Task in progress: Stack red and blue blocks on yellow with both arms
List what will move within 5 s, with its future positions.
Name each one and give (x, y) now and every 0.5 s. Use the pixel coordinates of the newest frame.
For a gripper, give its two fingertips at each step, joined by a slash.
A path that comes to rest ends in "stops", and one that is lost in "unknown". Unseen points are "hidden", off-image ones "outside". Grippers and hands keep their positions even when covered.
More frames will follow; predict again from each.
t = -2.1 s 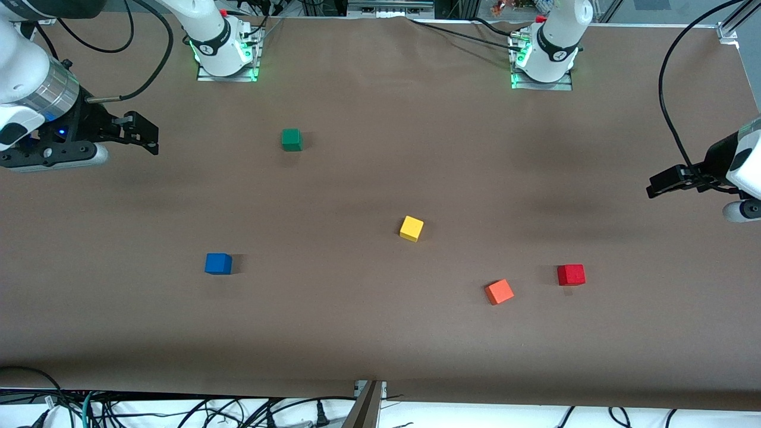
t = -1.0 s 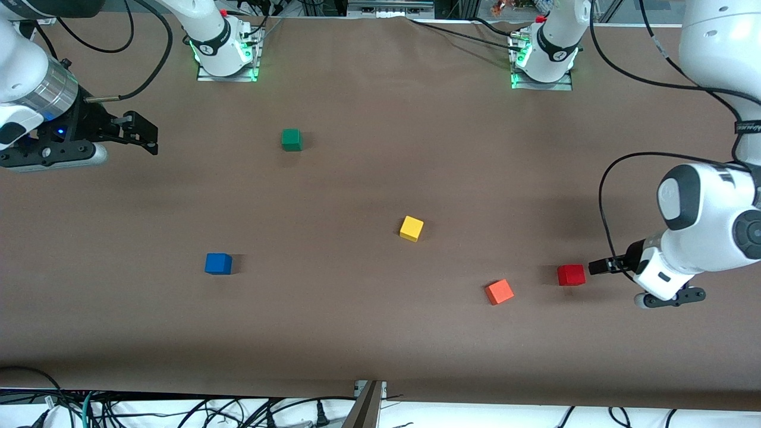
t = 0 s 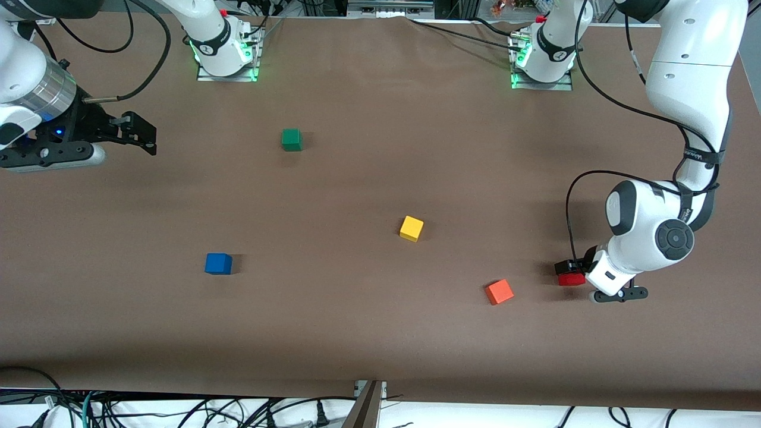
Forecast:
red block: (571, 275) (570, 275) (568, 277) (560, 282) hidden hidden hidden (411, 221) stops
blue block: (218, 264) (218, 264) (218, 264) (218, 264) (218, 264) (218, 264) (218, 264) (218, 264) (221, 265) (226, 267) (261, 257)
robot's left gripper: (558, 272)/(589, 269) (558, 274)/(587, 271) (559, 275)/(577, 273) (539, 274)/(560, 275) (433, 228)/(452, 236) (403, 206)/(420, 216) (406, 209)/(423, 219) (404, 212)/(420, 222) (403, 214)/(419, 224) (402, 214)/(421, 225) (406, 223)/(438, 239)
robot's right gripper: (103, 156)/(153, 152) (103, 156)/(152, 152) (102, 163)/(151, 159) (114, 184)/(161, 181) (122, 207)/(165, 202) (151, 234)/(188, 231) (187, 260)/(218, 260) (204, 266)/(228, 266) (207, 268)/(225, 268) (209, 270)/(228, 269) (234, 264)/(254, 264)

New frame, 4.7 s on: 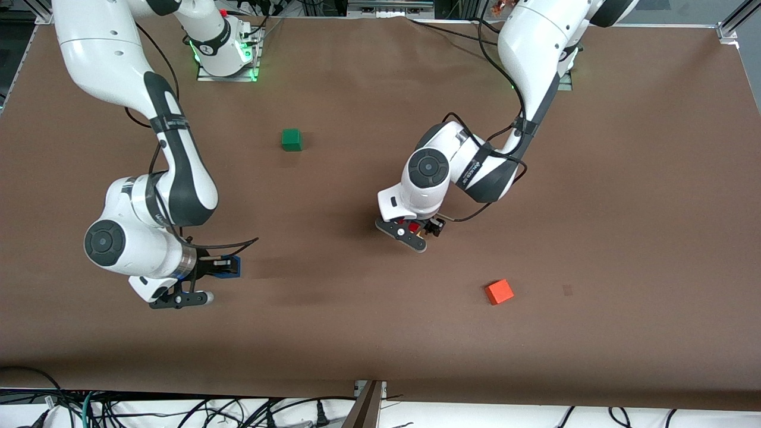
blue block: (227, 267) (278, 251) (345, 227) (396, 212) (408, 214) stops
robot's left gripper: (401, 215)/(425, 229) (423, 232)/(458, 248) (563, 278)/(610, 283) (649, 256)/(699, 254) (643, 228)/(690, 225) (638, 191)/(686, 187) (632, 182)/(677, 179) (636, 187)/(681, 183) stops
robot's right gripper: (214, 271)/(233, 270) (255, 258)/(275, 260) (334, 228)/(352, 237) (397, 200)/(413, 210) (398, 210)/(414, 219) (400, 211)/(416, 221) (399, 213)/(416, 222) (397, 213)/(417, 225) (390, 209)/(418, 226) (332, 202)/(366, 221) (205, 173)/(246, 187)

